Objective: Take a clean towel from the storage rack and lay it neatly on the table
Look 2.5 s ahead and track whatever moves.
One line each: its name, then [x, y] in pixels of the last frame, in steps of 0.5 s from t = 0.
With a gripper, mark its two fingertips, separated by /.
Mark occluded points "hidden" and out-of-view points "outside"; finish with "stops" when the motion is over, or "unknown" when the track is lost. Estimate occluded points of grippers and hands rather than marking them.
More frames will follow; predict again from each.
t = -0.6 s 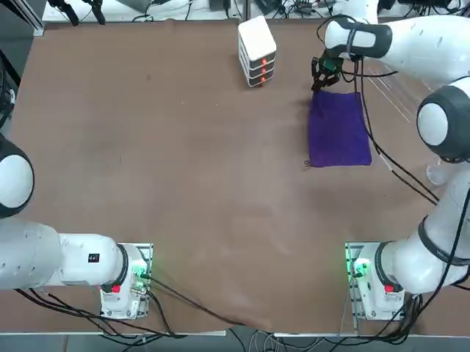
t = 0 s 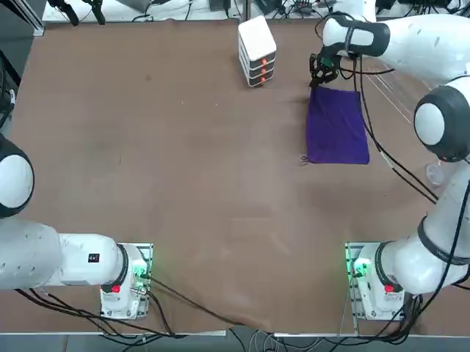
right gripper: [311, 86]/[314, 87] [308, 84]/[311, 86] [305, 89]/[309, 89] [328, 71]/[338, 72] [350, 54]/[366, 55] [372, 37]/[395, 38]

